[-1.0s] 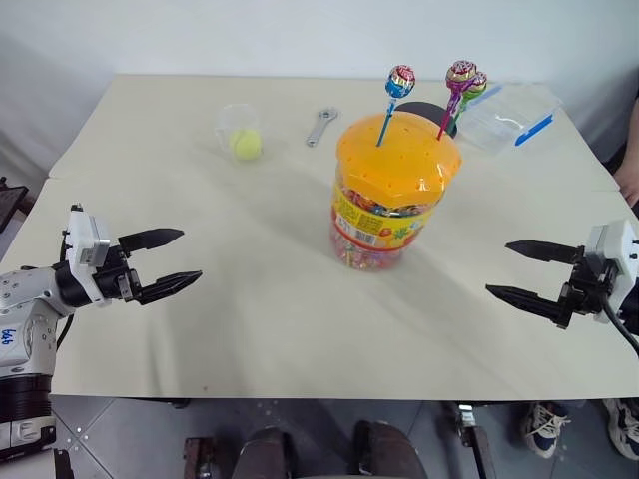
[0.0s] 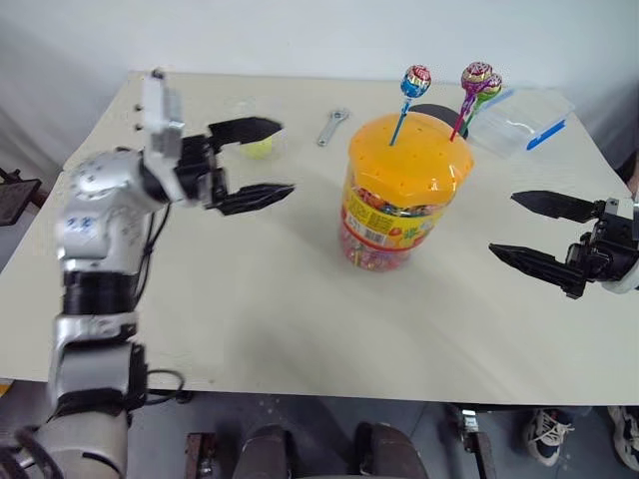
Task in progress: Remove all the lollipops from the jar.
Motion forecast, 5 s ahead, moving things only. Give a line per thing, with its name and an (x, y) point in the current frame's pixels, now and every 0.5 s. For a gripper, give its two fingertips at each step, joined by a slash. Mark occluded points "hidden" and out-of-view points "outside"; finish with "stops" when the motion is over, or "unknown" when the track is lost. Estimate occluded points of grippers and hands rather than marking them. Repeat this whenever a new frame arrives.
blue lollipop: (410, 96) (409, 96) (410, 96) (331, 106) (230, 116) (159, 217) (143, 238) (140, 242) (129, 246) (124, 248) (124, 249)
green lollipop: (482, 99) (481, 98) (482, 99) (479, 96) (477, 95) (481, 97) (484, 99) (478, 96) (465, 94) (458, 94) (495, 47)
purple lollipop: (471, 93) (470, 92) (471, 92) (468, 90) (463, 89) (469, 90) (474, 92) (467, 90) (452, 88) (446, 87) (447, 87)
left gripper: (283, 126)/(296, 188) (353, 113)/(360, 154) (411, 122)/(412, 137) (332, 131)/(333, 136) (233, 138)/(234, 142) (164, 224)/(164, 229) (168, 214)/(164, 219) (233, 124)/(254, 156) (267, 132)/(270, 188) (268, 141)/(267, 202) (266, 142)/(264, 204)
right gripper: (510, 197)/(488, 246) (532, 181)/(503, 232) (559, 169)/(521, 220) (557, 163)/(521, 213) (550, 158)/(517, 207) (527, 155)/(500, 204) (526, 155)/(499, 203) (505, 129)/(475, 165) (473, 106)/(443, 135) (446, 107)/(435, 120) (473, 60)/(469, 66)

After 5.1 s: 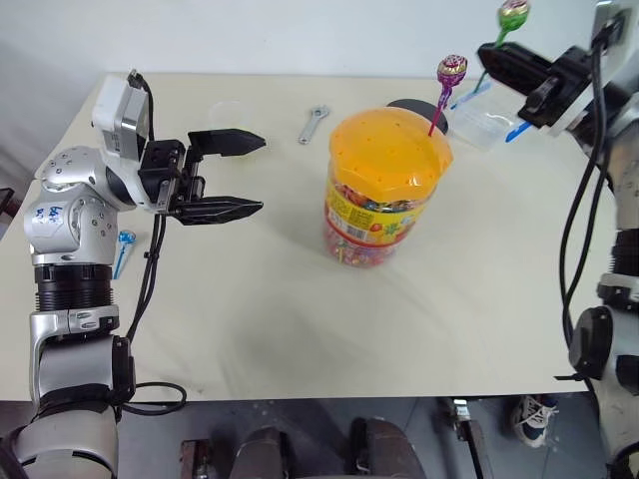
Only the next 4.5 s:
green lollipop: (504, 35) (532, 118) (537, 225) (543, 269) (545, 271) (541, 269) (538, 266) (532, 262) (539, 266) (539, 266)
purple lollipop: (447, 87) (448, 86) (447, 86) (453, 86) (456, 87) (466, 67) (486, 33) (534, 176) (498, 238) (486, 245)
left gripper: (266, 143)/(264, 205) (247, 153)/(251, 209) (230, 163)/(240, 213) (229, 166)/(241, 214) (239, 161)/(251, 209) (241, 160)/(253, 210) (241, 163)/(253, 214) (231, 158)/(245, 208) (230, 157)/(245, 204) (209, 158)/(231, 191)
right gripper: (481, 48)/(477, 53) (514, 124)/(511, 128) (525, 223)/(522, 226) (538, 225)/(502, 235) (462, 136)/(434, 165) (441, 92)/(423, 113) (443, 48)/(440, 53) (514, 187)/(511, 190) (486, 242)/(484, 245) (518, 231)/(480, 241)

